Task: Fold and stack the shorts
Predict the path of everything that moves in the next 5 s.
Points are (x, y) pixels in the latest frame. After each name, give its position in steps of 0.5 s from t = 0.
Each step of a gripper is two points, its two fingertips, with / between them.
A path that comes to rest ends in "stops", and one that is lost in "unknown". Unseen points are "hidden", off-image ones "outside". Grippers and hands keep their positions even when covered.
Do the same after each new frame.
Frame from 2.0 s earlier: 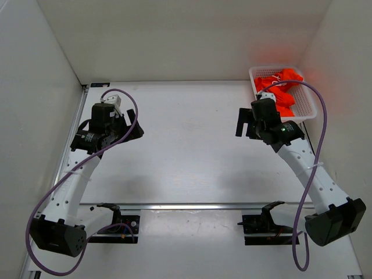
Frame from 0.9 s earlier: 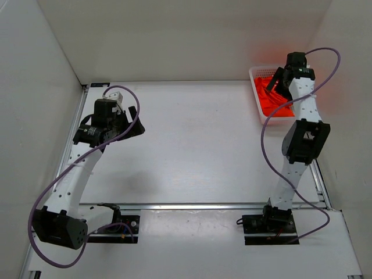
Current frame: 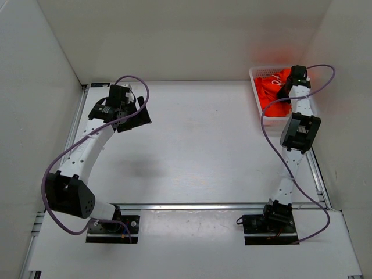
orange shorts: (278, 93) (279, 67) (211, 102) (190, 131) (185, 140) (184, 139) (178, 136) (173, 137) stops
robot's left gripper: (132, 127)/(150, 121) (132, 132)/(150, 124) (114, 116)/(132, 106) (133, 138)/(145, 133) (152, 167)/(166, 162) (156, 164)/(156, 164) (126, 119)/(140, 111) (134, 152)/(149, 143) (140, 150)/(151, 144) (144, 146)/(144, 146) (135, 127)/(135, 127)
robot's right gripper: (279, 100)/(279, 100) (280, 37)/(280, 37) (231, 51)/(232, 51) (226, 120)/(236, 123) (218, 141)/(233, 146) (199, 108)/(213, 112) (200, 109)/(200, 109) (199, 119)/(213, 123) (213, 123)/(226, 127) (222, 125)/(235, 130) (212, 112)/(224, 118)

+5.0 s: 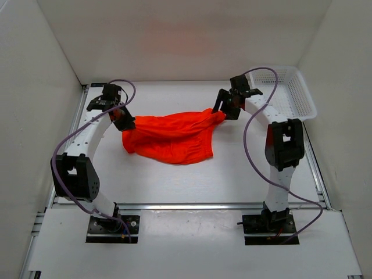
orange shorts: (173, 136) (171, 136) (179, 88) (191, 123) (195, 135) (193, 129) (186, 108) (185, 112) (188, 146) stops
robot's left gripper: (135, 128)/(135, 128) (133, 124)/(133, 124) (110, 68)/(110, 68) (119, 152)/(133, 140) (123, 169)/(136, 156) (136, 169)/(146, 161) (135, 123)/(135, 122) (122, 129)/(122, 129) (118, 139)/(128, 130) (157, 116)/(169, 113) (165, 117)/(175, 113)
robot's right gripper: (212, 113)/(225, 118) (210, 115)/(210, 115) (224, 59)/(224, 59) (236, 153)/(253, 160) (231, 167)/(244, 179) (225, 165)/(234, 175) (230, 120)/(231, 121) (227, 133)/(228, 133) (233, 161)/(243, 165) (237, 134)/(249, 141) (236, 129)/(247, 134)

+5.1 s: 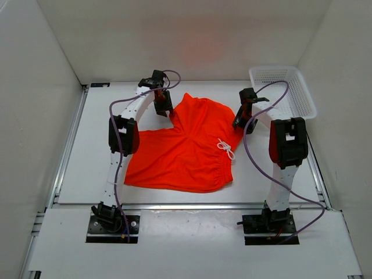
orange shorts: (188, 149) (188, 149) (188, 149) (188, 149) (183, 144) (175, 133) (176, 133) (176, 133) (176, 133) (178, 137) (183, 147)
robot's left gripper: (167, 116)/(173, 114) (169, 116)/(169, 116) (165, 117)/(176, 112) (179, 111)/(179, 111) (162, 99)/(162, 99) (136, 101)/(151, 93) (116, 147)/(130, 136) (118, 161)/(126, 152) (120, 154)/(120, 154) (116, 153)/(116, 153) (114, 170)/(125, 156)
robot's right gripper: (236, 130)/(245, 134) (239, 132)/(242, 133) (238, 132)/(241, 133) (238, 132)/(241, 133) (238, 132)/(241, 133) (234, 127)/(238, 129) (221, 133)/(238, 138) (199, 163)/(215, 168) (193, 158)/(207, 166) (205, 166)/(205, 166) (219, 183)/(233, 189)

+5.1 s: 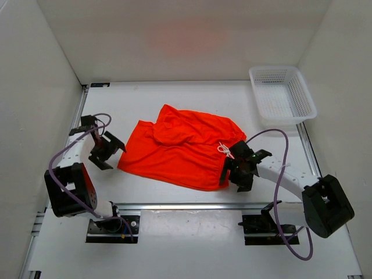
orange shorts: (184, 148) (184, 148) (184, 148) (183, 149) (180, 143) (175, 135) (174, 134) (174, 134) (174, 134) (174, 134) (178, 135)
robot's left gripper: (113, 167)/(125, 152) (144, 94)/(159, 88) (157, 109)/(172, 105) (171, 110)/(172, 110) (155, 97)/(155, 97) (149, 73)/(160, 69) (127, 86)/(142, 79) (106, 132)/(119, 118) (116, 178)/(125, 165) (122, 170)/(122, 169) (117, 167)/(117, 166)
robot's right gripper: (220, 183)/(237, 190) (235, 137)/(241, 140) (236, 125)/(248, 129) (237, 131)/(240, 131) (231, 124)/(231, 124) (221, 103)/(233, 107) (223, 112)/(241, 116) (225, 149)/(242, 155) (219, 156)/(235, 165) (215, 161)/(224, 167) (227, 171)/(227, 171)

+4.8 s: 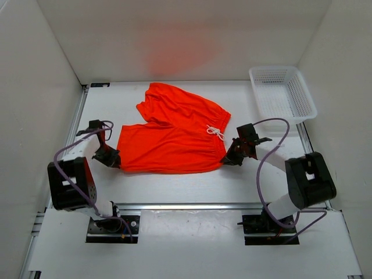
orange shorts: (174, 133) (185, 139) (183, 134) (189, 129) (194, 126) (195, 126) (196, 126) (192, 119) (184, 120) (181, 140) (172, 147)
white plastic basket: (282, 95) (282, 95) (282, 95) (282, 95) (282, 95) (282, 95) (282, 95) (282, 92) (282, 95) (278, 99) (277, 100)
robot's left gripper: (119, 167)/(119, 166) (116, 169)/(117, 168) (129, 103)/(130, 103) (148, 89)/(155, 84) (138, 100)/(150, 94) (144, 135)/(159, 127) (153, 129)/(154, 129) (143, 119)/(143, 119) (124, 108)/(124, 108) (126, 149)/(126, 149) (120, 156)/(120, 156)
robot's right gripper: (222, 162)/(222, 162) (235, 185)/(236, 185) (240, 159)/(240, 160) (244, 129)/(257, 139) (242, 139)/(258, 151) (231, 141)/(245, 153) (234, 142)/(241, 148) (236, 138)/(237, 139) (231, 117)/(232, 118) (230, 158)/(232, 159) (234, 160)/(247, 168)

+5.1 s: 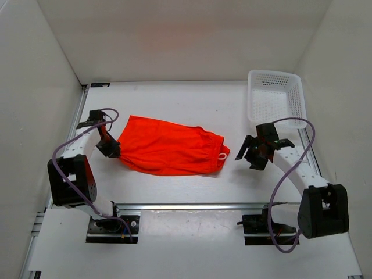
orange shorts: (170, 148) (167, 148) (167, 148) (167, 148) (167, 148) (167, 148) (167, 148) (183, 146) (191, 144) (187, 144) (182, 146)
robot's left gripper: (118, 156)/(119, 155) (108, 155)/(123, 142) (106, 149)/(121, 137) (106, 150)/(121, 137) (107, 151)/(122, 139) (110, 157)/(125, 145) (110, 155)/(124, 142) (113, 154)/(127, 143) (139, 150)/(139, 150) (148, 151)/(148, 151) (149, 151)/(149, 151)
robot's right gripper: (236, 159)/(250, 166) (244, 126)/(244, 126) (246, 115)/(246, 115) (252, 119)/(253, 119) (217, 134)/(235, 139) (210, 159)/(223, 169) (214, 161)/(217, 164) (232, 147)/(233, 147) (238, 127)/(240, 127) (213, 125)/(215, 124) (181, 131)/(183, 131)

